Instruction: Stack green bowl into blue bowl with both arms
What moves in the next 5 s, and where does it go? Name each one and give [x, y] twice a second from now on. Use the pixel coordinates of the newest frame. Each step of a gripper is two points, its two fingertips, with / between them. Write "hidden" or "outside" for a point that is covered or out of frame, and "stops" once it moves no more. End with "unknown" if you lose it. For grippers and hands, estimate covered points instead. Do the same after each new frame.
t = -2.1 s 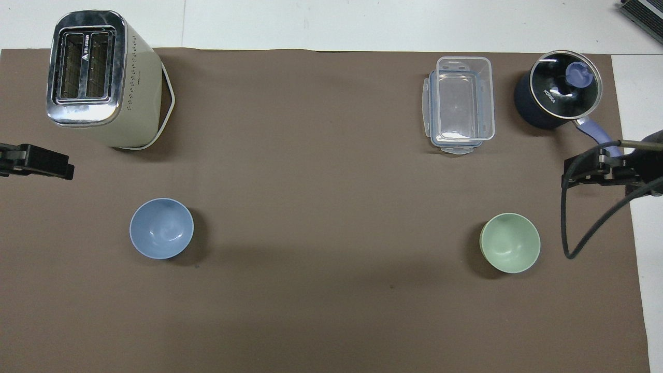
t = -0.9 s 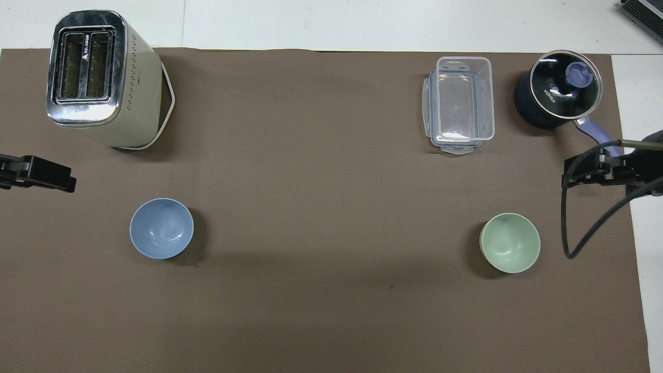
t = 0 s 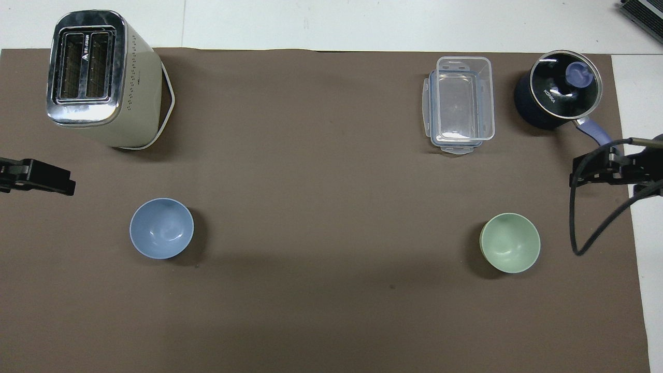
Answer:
blue bowl: [162, 228] [162, 228] [162, 228] [162, 228] [162, 228] [162, 228] [162, 228] [162, 228] [169, 242] [172, 237] [191, 228]
robot's left gripper: [66, 187]/[7, 185] [69, 192]/[10, 190] [85, 198]/[31, 196] [63, 205]/[11, 201] [101, 209]/[57, 205] [154, 224]/[116, 219] [162, 245]/[126, 243] [163, 248]/[130, 247] [158, 247]/[150, 247] [154, 240]/[150, 240] [172, 234]/[168, 234]

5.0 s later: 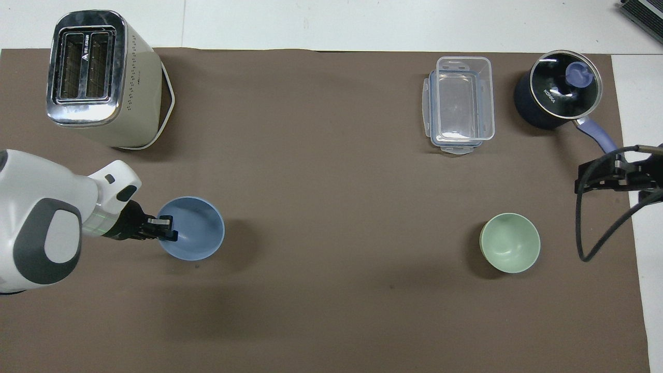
blue bowl: [192, 228] [251, 235] [312, 241] [317, 237] stops
green bowl: [510, 242] [510, 242] [510, 242] [510, 242] [510, 242] [510, 242] [510, 242] [508, 243] [509, 241] [490, 244] [446, 247]
robot's left gripper: [173, 234]/[169, 235] [239, 240]/[235, 241] [294, 249]/[290, 251] [308, 247]/[286, 254] [282, 223]/[247, 233] [199, 186]/[159, 194] [116, 169]/[66, 168] [80, 173]/[22, 171] stops
robot's right gripper: [641, 198]/[580, 187] [615, 203]/[558, 192] [586, 230]/[536, 219] [573, 240]/[530, 230] [555, 240]/[516, 231] [555, 245]/[516, 238] [550, 250]/[514, 245] [537, 250]/[525, 249] [534, 246]/[532, 245] [531, 243]/[529, 243] [469, 251]/[467, 251]

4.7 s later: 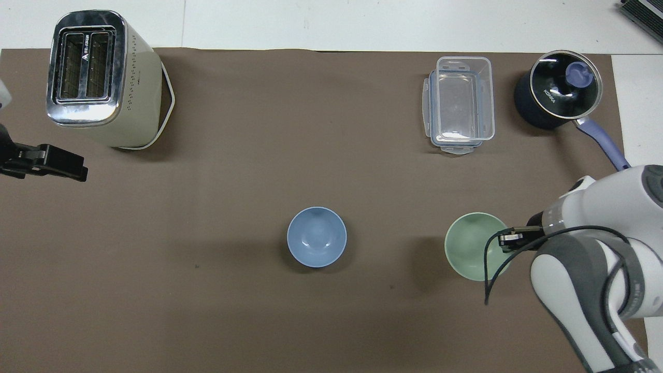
green bowl: [479, 247] [426, 248] [374, 249] [332, 249] [321, 244] [317, 244] [318, 239] stops
robot's right gripper: [505, 248]/[503, 248] [444, 249]/[442, 249] [411, 252]/[409, 251] [361, 255]/[359, 255] [349, 253]/[347, 253] [349, 254]/[345, 253] [351, 252]/[339, 249] [359, 246]/[326, 240] [393, 227]/[359, 222] [466, 196]/[429, 192] [545, 178]/[496, 173]

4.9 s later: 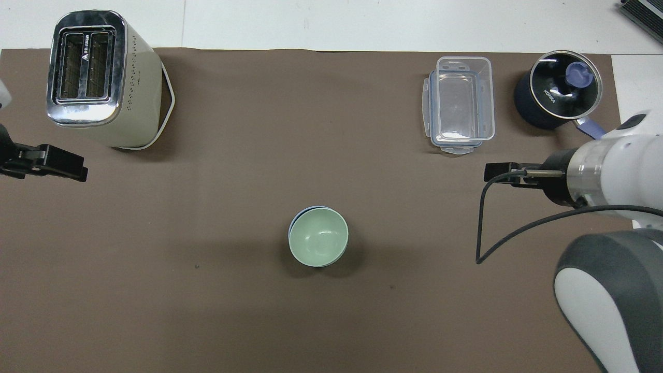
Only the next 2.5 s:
robot's right gripper: [535, 179]/[489, 174] [603, 168]/[546, 159] [648, 170]/[584, 159] [651, 181]/[587, 171] [656, 183]/[595, 172] [653, 186]/[592, 175]

